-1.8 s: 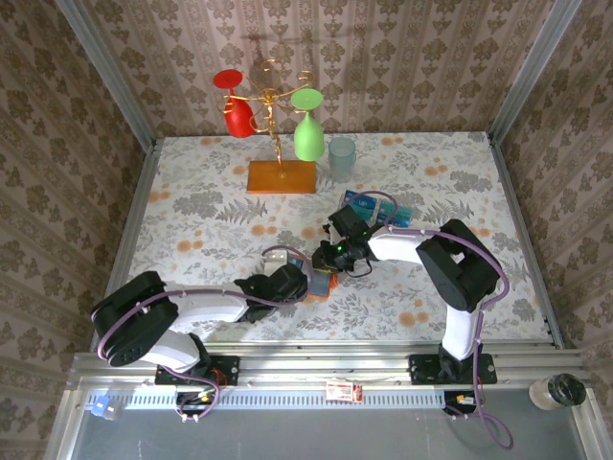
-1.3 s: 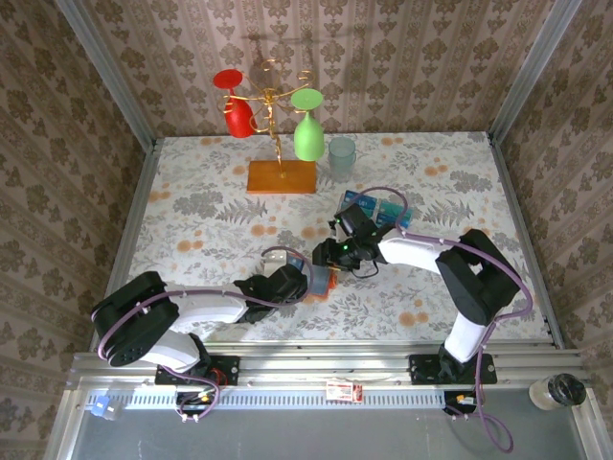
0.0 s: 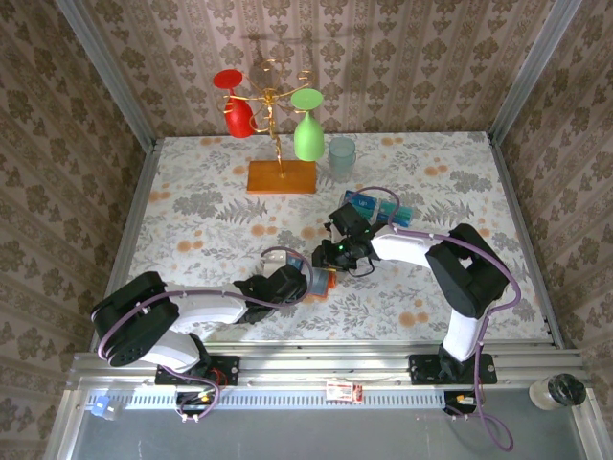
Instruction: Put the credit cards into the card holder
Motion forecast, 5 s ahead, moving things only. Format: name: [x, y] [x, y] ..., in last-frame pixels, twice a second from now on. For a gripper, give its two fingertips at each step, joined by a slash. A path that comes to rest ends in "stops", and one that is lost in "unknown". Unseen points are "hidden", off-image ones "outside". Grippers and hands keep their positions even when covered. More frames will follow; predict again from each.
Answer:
red card holder: [303, 276] [301, 278] [299, 279] [299, 280] [300, 279] [300, 277] [299, 277] [306, 277] [319, 275] stops
robot's left gripper: [270, 278]/[298, 278] [266, 269]/[297, 267] [239, 264]/[269, 257] [232, 267]/[262, 260] [235, 273]/[265, 267] [244, 270]/[274, 266] [248, 269]/[279, 265] [250, 269]/[281, 265] [251, 269]/[282, 266] [255, 265]/[287, 263] [255, 265]/[288, 263]
robot's right gripper: [314, 265]/[323, 266] [306, 260]/[317, 264] [282, 256]/[295, 260] [276, 262]/[290, 267] [280, 258]/[293, 263] [301, 250]/[315, 254] [324, 271]/[340, 270] [339, 272]/[339, 272] [351, 270]/[356, 270] [348, 261]/[357, 261] [323, 267]/[326, 267]

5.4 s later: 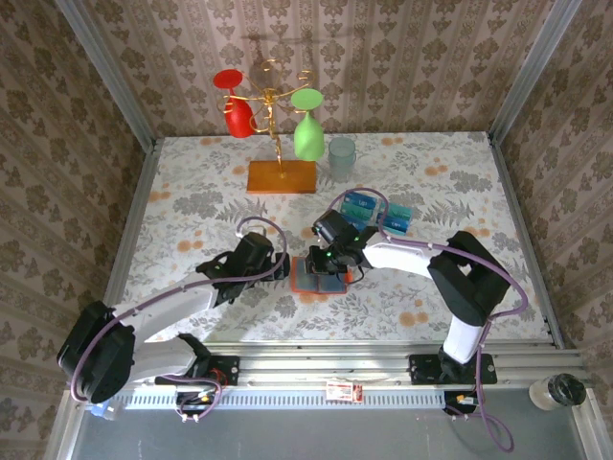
robot's left gripper: [248, 260]/[281, 259] [237, 257]/[270, 256] [232, 258]/[267, 258] [232, 255]/[266, 255] [234, 255]/[268, 256] [240, 255]/[273, 254] [245, 252]/[277, 250] stops
robot's right gripper: [309, 269]/[310, 269] [303, 270]/[305, 271] [300, 266]/[302, 266] [306, 241]/[314, 242] [345, 228]/[366, 227] [367, 232]/[383, 226] [374, 240]/[385, 235] [375, 243]/[387, 237] [375, 244]/[387, 237] [377, 244]/[382, 240] [369, 253]/[378, 247]

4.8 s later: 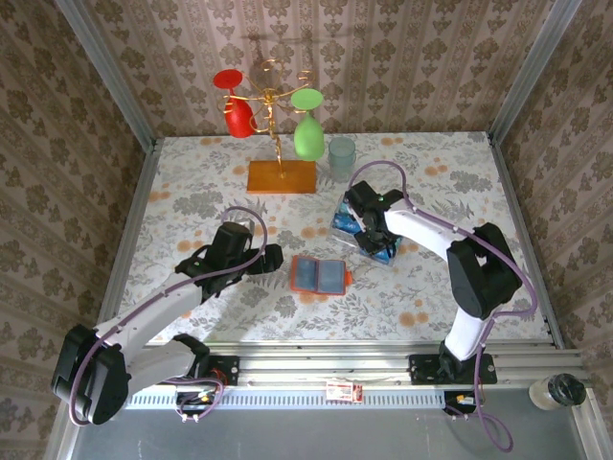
blue credit card: [377, 253] [375, 253] [375, 253] [377, 252] [359, 240] [338, 248] [320, 255] [315, 261] [316, 263] [320, 263] [325, 264]
clear tray with blue and teal cards: [369, 229] [368, 229] [368, 229] [372, 226] [376, 220] [378, 216] stops
robot's left gripper: [245, 256]/[276, 253] [245, 256]/[276, 253] [245, 256]/[276, 253] [245, 256]/[276, 253] [246, 257]/[277, 253] [246, 258]/[277, 255] [250, 263]/[282, 262] [255, 267]/[287, 269] [260, 268]/[293, 271] [263, 267]/[295, 270] [262, 272]/[294, 275]
robot's right gripper: [371, 248]/[380, 243] [369, 253]/[377, 247] [373, 250]/[377, 248] [378, 246]/[378, 246] [366, 234]/[366, 234] [343, 250]/[343, 250] [326, 254]/[326, 254] [322, 259]/[322, 259] [321, 260]/[321, 260] [322, 261]/[322, 261] [326, 255]/[326, 255]

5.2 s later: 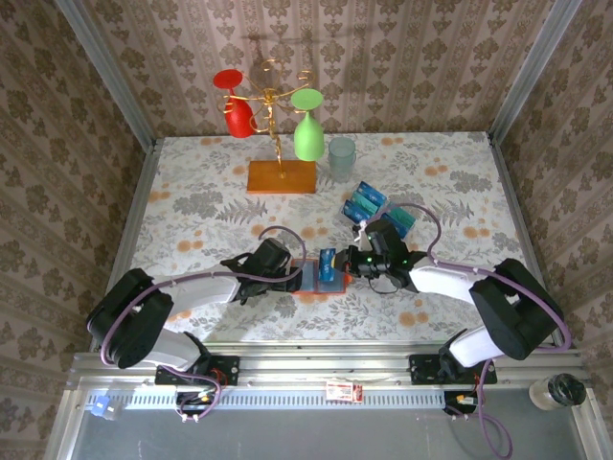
blue credit card: [327, 264] [325, 263] [324, 262] [323, 263] [322, 264] [321, 269] [320, 273] [320, 276] [316, 276] stops
robot's right gripper: [332, 263]/[332, 263] [331, 259]/[331, 259] [330, 259]/[330, 259] [330, 261]/[330, 261] [329, 263]/[329, 263] [328, 268]/[328, 268] [327, 273]/[327, 273] [327, 276]/[327, 276] [325, 276]/[325, 276] [315, 274]/[323, 276] [320, 265]/[324, 266]

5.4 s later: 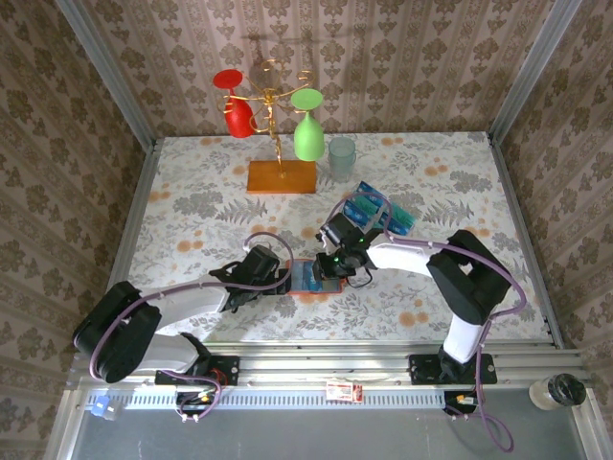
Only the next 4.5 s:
blue credit card: [311, 276] [304, 276] [299, 275] [297, 274] [296, 274] [296, 274] [297, 274] [298, 274] [300, 276] [302, 278]
robot's left gripper: [251, 275]/[283, 276] [251, 275]/[283, 276] [248, 276]/[281, 276] [239, 278]/[271, 277] [238, 277]/[271, 277] [238, 277]/[271, 277] [238, 277]/[271, 277] [239, 276]/[271, 276] [243, 275]/[275, 274] [251, 277]/[283, 277]
robot's right gripper: [316, 275]/[320, 275] [305, 275]/[307, 275] [305, 266]/[308, 266] [312, 272]/[313, 272] [310, 271]/[310, 271] [304, 272]/[305, 272] [300, 273]/[300, 273] [314, 273]/[314, 273] stops

